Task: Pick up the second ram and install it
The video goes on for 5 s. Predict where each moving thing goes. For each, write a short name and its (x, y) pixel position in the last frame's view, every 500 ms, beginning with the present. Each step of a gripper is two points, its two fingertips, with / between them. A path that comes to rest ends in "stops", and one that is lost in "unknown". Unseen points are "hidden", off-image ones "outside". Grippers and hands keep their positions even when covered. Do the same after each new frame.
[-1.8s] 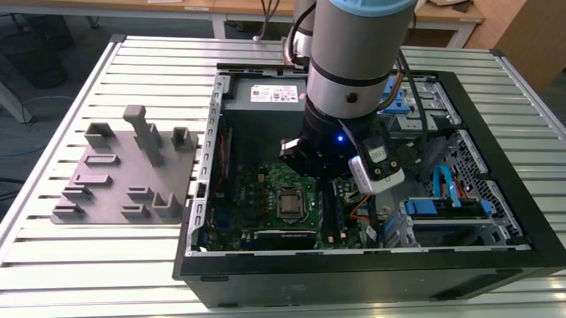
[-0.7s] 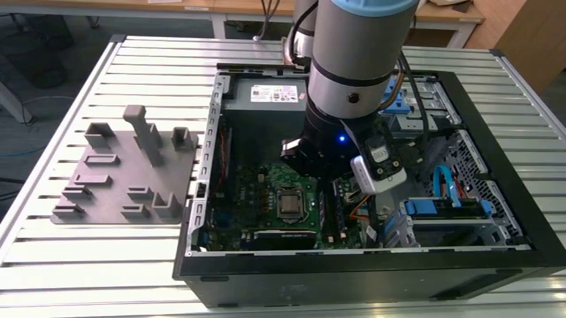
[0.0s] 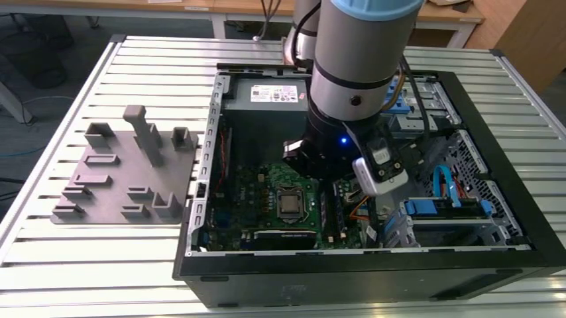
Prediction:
gripper: (324, 190)/(322, 190) (324, 191)/(322, 191) (324, 193)/(322, 193) (324, 194)/(321, 194) (324, 196)/(321, 196) (323, 197)/(321, 197) stops

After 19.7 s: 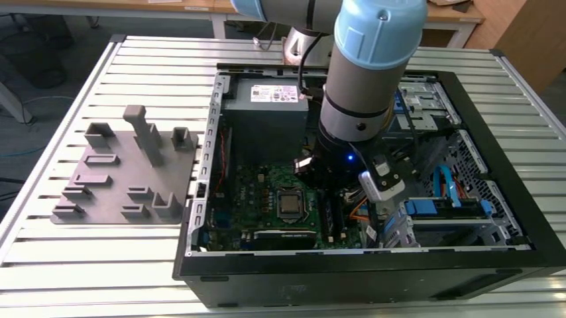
gripper: (328, 198)/(326, 198) (328, 199)/(326, 199) (327, 200)/(325, 200) (327, 201)/(325, 201) (328, 200)/(324, 201) (330, 199)/(324, 199) (332, 192)/(326, 192) (333, 185)/(328, 185) (332, 181)/(331, 181) stops

